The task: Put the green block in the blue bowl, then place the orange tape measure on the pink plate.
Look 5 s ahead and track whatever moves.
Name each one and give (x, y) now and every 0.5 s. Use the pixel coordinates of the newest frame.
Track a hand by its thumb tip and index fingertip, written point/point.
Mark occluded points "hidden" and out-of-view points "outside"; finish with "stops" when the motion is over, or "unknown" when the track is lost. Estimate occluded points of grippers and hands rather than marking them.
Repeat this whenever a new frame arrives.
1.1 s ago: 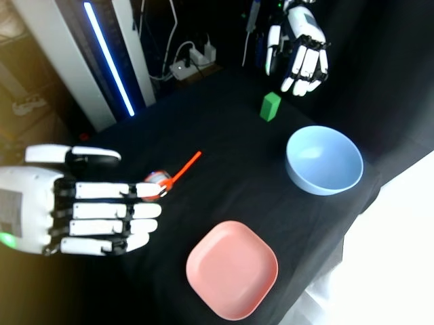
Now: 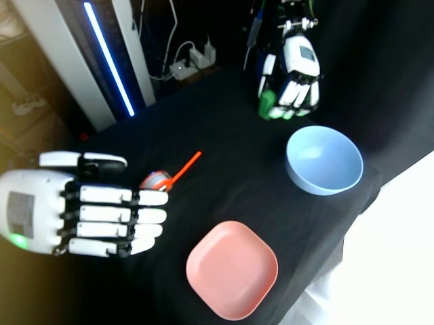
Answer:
green block: (270, 106) (270, 104) (334, 115) (322, 157) (313, 175) (314, 172) (314, 169) stops
orange tape measure: (157, 186) (157, 186) (157, 186) (157, 186) (157, 186) (157, 186) (158, 186) (159, 185) (166, 185) (204, 207) (232, 259)
left robot hand: (125, 164)/(167, 198) (128, 164)/(170, 196) (131, 167)/(173, 198) (131, 168)/(173, 200) (132, 169)/(174, 200) (139, 172)/(180, 194) (146, 175)/(187, 189) (151, 176)/(190, 183) (157, 176)/(193, 182) (193, 195)/(242, 209) (211, 238)/(264, 263)
right robot hand: (260, 96)/(271, 115) (264, 92)/(272, 112) (323, 112)/(344, 126) (310, 142)/(331, 166) (284, 131)/(325, 160) (270, 112)/(316, 136) (256, 93)/(306, 111) (244, 78)/(298, 91) (243, 76)/(297, 92) (241, 74)/(295, 93) (245, 79)/(297, 96)

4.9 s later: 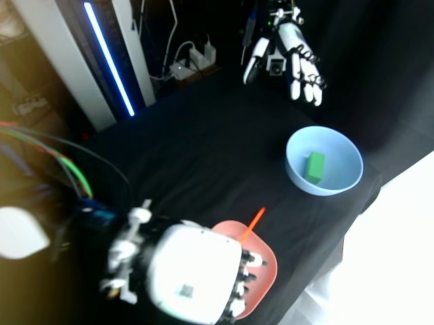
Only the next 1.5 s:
orange tape measure: (231, 259) (240, 261) (249, 263) (255, 264)
right robot hand: (245, 83)/(294, 98) (244, 66)/(306, 86) (242, 50)/(318, 75) (241, 41)/(325, 68)

